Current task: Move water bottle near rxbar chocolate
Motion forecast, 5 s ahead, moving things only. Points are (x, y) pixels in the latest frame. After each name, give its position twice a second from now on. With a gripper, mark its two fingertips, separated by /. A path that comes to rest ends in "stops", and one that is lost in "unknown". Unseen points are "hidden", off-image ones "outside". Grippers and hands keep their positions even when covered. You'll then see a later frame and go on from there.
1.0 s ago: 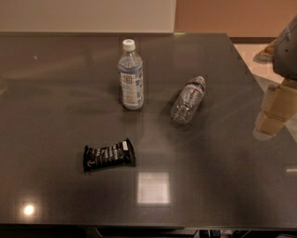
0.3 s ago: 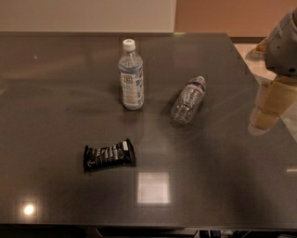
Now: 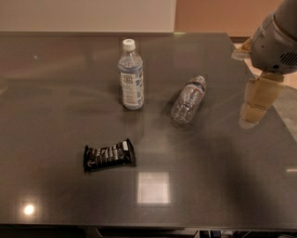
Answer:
clear water bottle with narrow label: (188, 100) (188, 100) (188, 100) (188, 100) (188, 100) (188, 100) (188, 100) (188, 101) (187, 102) (183, 111) (177, 124)
robot gripper: (232, 56)/(246, 127) (214, 54)/(233, 117) (199, 52)/(224, 108) (187, 57)/(219, 107) (178, 66)/(216, 112) (170, 76)/(213, 115) (171, 86)/(205, 115) (175, 95)/(197, 114) (178, 97)/(194, 113) (172, 104)/(188, 120) (165, 117)/(181, 133)

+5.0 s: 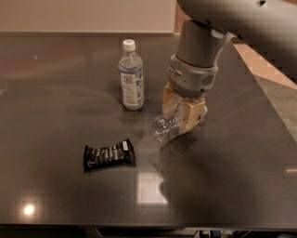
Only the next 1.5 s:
clear water bottle with narrow label: (177, 124) (172, 138) (169, 147) (163, 150)
robot gripper: (165, 117)/(181, 133) (160, 130)/(177, 148) (156, 139)/(174, 158) (146, 136)/(176, 167)

